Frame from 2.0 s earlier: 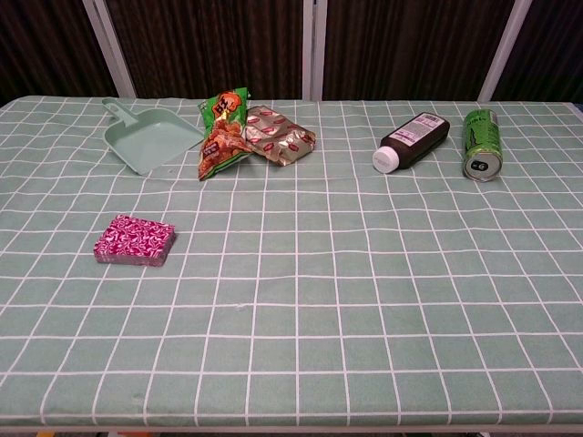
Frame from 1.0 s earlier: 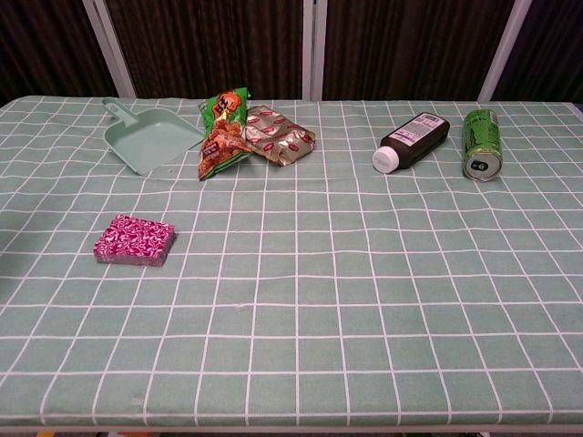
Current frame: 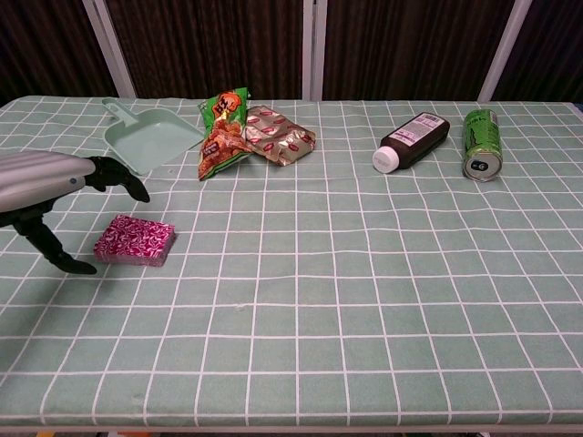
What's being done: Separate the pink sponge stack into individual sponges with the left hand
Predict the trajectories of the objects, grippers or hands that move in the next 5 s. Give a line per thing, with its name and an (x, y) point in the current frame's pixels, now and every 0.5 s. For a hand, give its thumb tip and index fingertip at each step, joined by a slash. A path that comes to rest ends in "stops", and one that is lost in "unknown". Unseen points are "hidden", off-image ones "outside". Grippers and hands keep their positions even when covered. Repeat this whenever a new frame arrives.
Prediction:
pink patterned sponge: (134, 238) (134, 238) (134, 238) (134, 238) (134, 238) (134, 237) (136, 234) (129, 223) (99, 202) (66, 193) (81, 211)
left robot hand: (96, 271)/(148, 200) (129, 269)/(164, 208) (126, 266)/(154, 214) (126, 265)/(149, 219) (128, 261)/(145, 221) (130, 257)/(144, 221) (132, 254)/(145, 218) (126, 243)/(138, 207) (97, 222)/(106, 187) (62, 211)/(71, 171) (72, 226)/(97, 164)

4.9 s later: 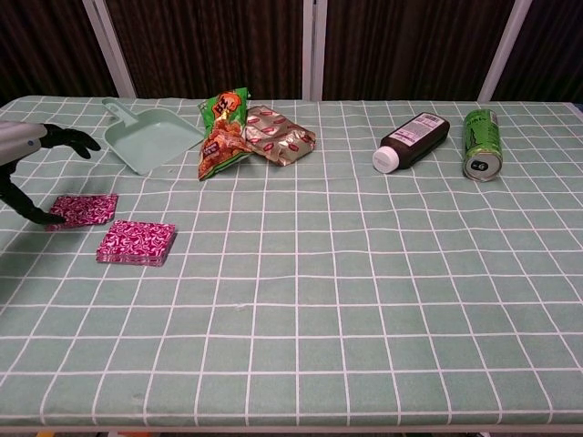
pink patterned sponge: (136, 242) (136, 242) (136, 242) (136, 242) (136, 242) (137, 240) (139, 239) (138, 236) (128, 227) (75, 218) (14, 247)
left robot hand: (66, 220)/(89, 157) (99, 249)/(129, 191) (133, 273)/(157, 218) (125, 266)/(145, 217) (126, 264)/(143, 219) (129, 261)/(141, 221) (132, 259)/(140, 221) (132, 255)/(138, 219) (122, 247)/(128, 211) (71, 241)/(78, 203) (0, 272)/(7, 228)

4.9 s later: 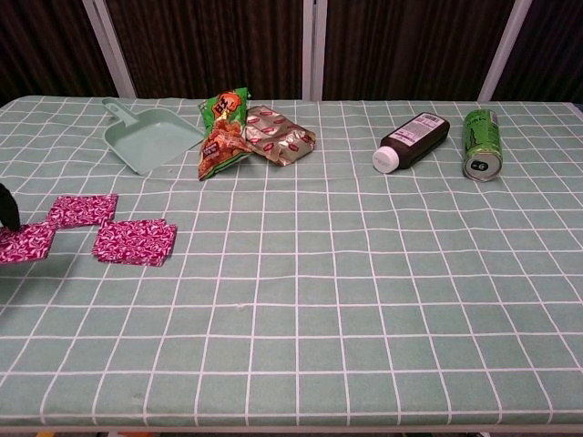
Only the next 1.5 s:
pink patterned sponge: (13, 244) (20, 258) (28, 271) (34, 282)
robot's left hand: (5, 244) (14, 259) outside unknown

